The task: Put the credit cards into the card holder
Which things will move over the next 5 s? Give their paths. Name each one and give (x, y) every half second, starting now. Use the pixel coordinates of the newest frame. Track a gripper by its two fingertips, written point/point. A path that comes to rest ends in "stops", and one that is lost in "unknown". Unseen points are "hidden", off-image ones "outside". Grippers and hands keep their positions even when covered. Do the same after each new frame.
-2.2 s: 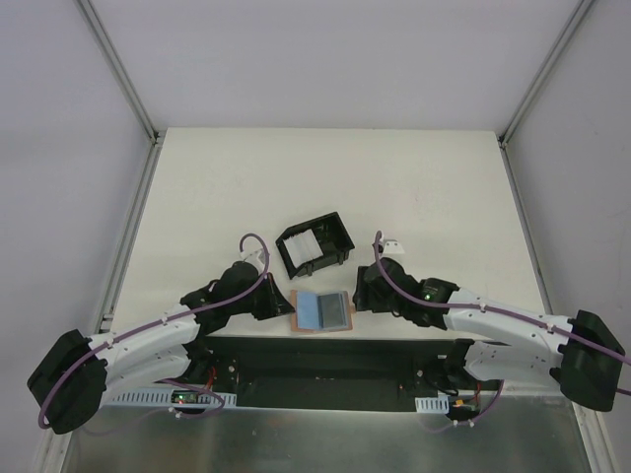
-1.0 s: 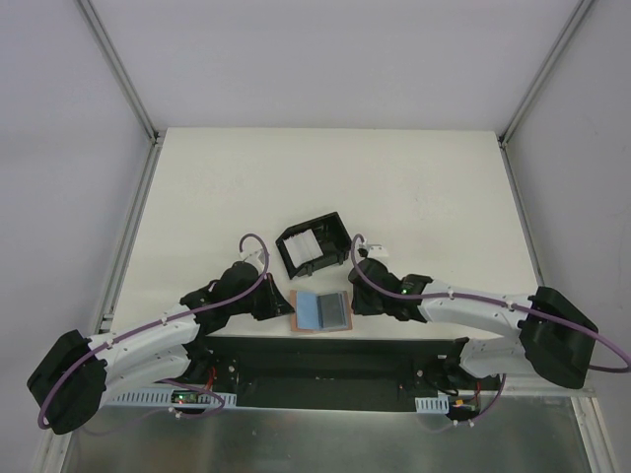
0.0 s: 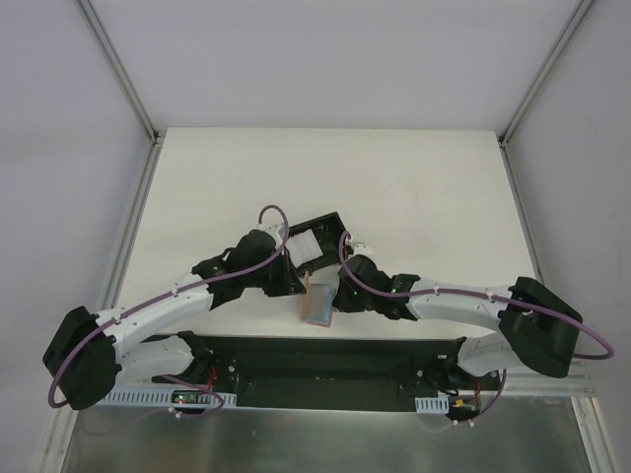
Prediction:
robot's left gripper: (306, 290)/(306, 290) (312, 303)/(317, 303) (314, 311)/(325, 310) (317, 313)/(327, 312) (316, 313)/(326, 312) (311, 312)/(322, 311) (296, 307)/(314, 307) (288, 312)/(309, 313) (290, 310)/(312, 311) (287, 309)/(309, 305) (284, 305)/(306, 301)
robot's right gripper: (335, 303)/(335, 303) (334, 303)/(334, 303) (338, 303)/(338, 303) (337, 303)/(338, 303) (327, 306)/(330, 305) (324, 299)/(333, 299) (341, 294)/(350, 294) (347, 300)/(356, 300) (341, 305)/(347, 305) stops

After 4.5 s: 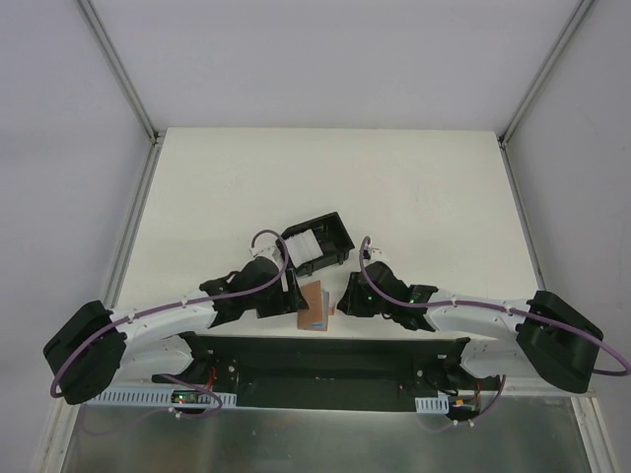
robot's left gripper: (286, 309)/(307, 305) (285, 305)/(307, 301) (292, 306)/(311, 304) (298, 307)/(315, 307) (302, 309)/(317, 310) (290, 306)/(309, 306) (291, 301)/(310, 301) (297, 300)/(312, 301) (299, 303)/(314, 304) (302, 307)/(314, 309) (304, 308)/(314, 309)
robot's right gripper: (339, 305)/(345, 306) (339, 306)/(345, 307) (338, 305)/(343, 306) (336, 306)/(341, 306) (336, 305)/(341, 306) (335, 306)/(340, 306) (336, 305)/(341, 305) (338, 303)/(343, 304) (334, 308)/(339, 308) (331, 309)/(335, 310) (329, 310)/(332, 310)

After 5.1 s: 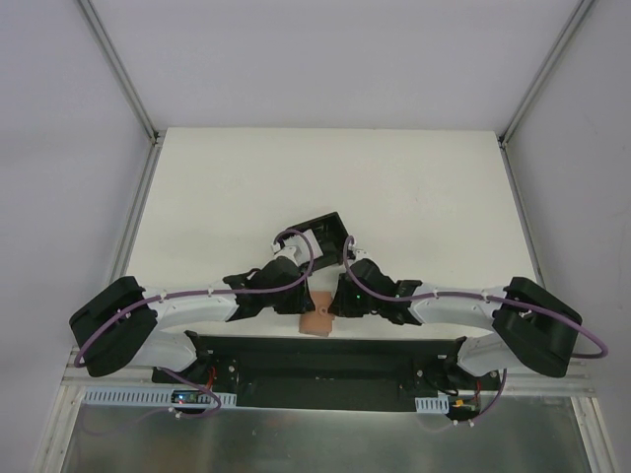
brown leather card holder: (317, 313) (320, 315) (322, 316) (322, 316) (321, 315) (320, 314) (320, 312) (320, 309) (320, 307) (323, 306) (326, 305)
robot's left gripper: (304, 308)/(314, 309) (305, 309)/(315, 308) (305, 313)/(317, 310) (302, 313)/(318, 310) (304, 319)/(319, 319) (306, 320)/(321, 321) (304, 319)/(321, 319) (299, 312)/(319, 309) (305, 306)/(320, 304) stops
robot's right gripper: (329, 310)/(332, 310) (327, 310)/(330, 309) (322, 307)/(326, 307) (334, 315)/(345, 315) (328, 327)/(338, 329) (333, 333)/(333, 333) (334, 326)/(334, 326) (337, 316)/(337, 316) (334, 321)/(334, 321) (332, 316)/(338, 317) (350, 298)/(355, 299)

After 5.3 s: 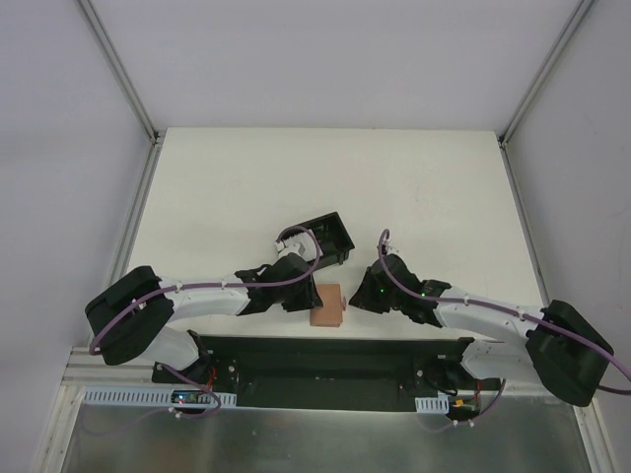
robot's right gripper: (351, 302)/(353, 302) (343, 298)/(346, 298) (336, 299)/(339, 299) (330, 299)/(333, 299) stops

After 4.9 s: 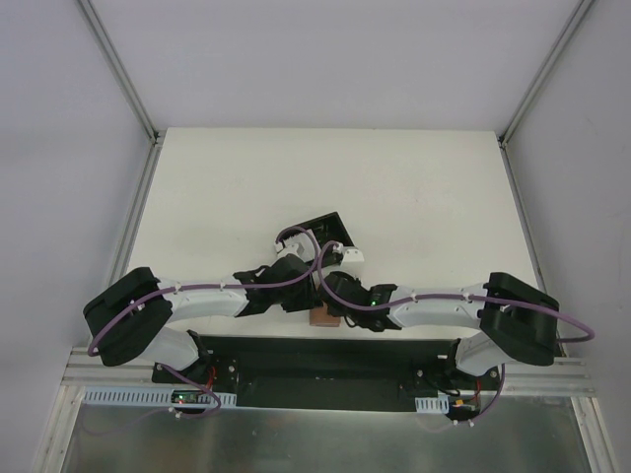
robot's right gripper: (330, 302)/(332, 302) (329, 303)/(330, 303) (329, 302)/(330, 302) (332, 303)/(336, 303) (350, 308)/(355, 308) (349, 310)/(352, 310) (343, 311)/(345, 311) (340, 302)/(343, 302) (337, 305)/(339, 305) (332, 304)/(335, 304) (332, 304)/(333, 304)

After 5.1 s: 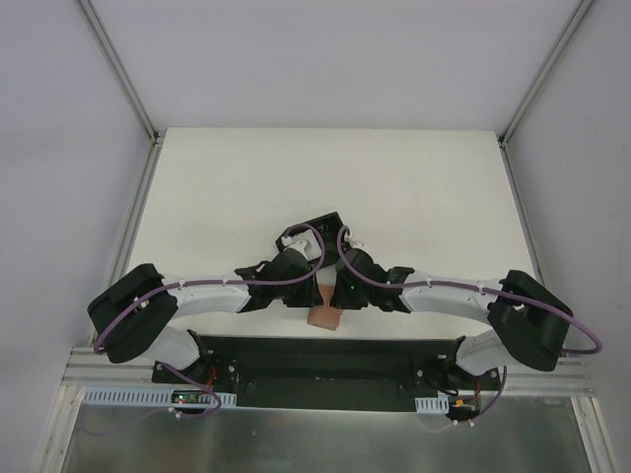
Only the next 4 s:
robot's left gripper: (314, 302)/(323, 302) (314, 302)/(323, 302) (314, 302)/(323, 302) (314, 303)/(322, 302) (313, 303)/(321, 302) (295, 299)/(313, 298) (246, 278)/(274, 266) (235, 282)/(263, 267) unknown
robot's right gripper: (331, 304)/(333, 304) (332, 304)/(332, 304) (331, 305)/(332, 305) (332, 306)/(332, 306) (331, 306)/(332, 306) (323, 287)/(337, 284) (375, 262)/(404, 266) (429, 254)/(461, 265) unknown

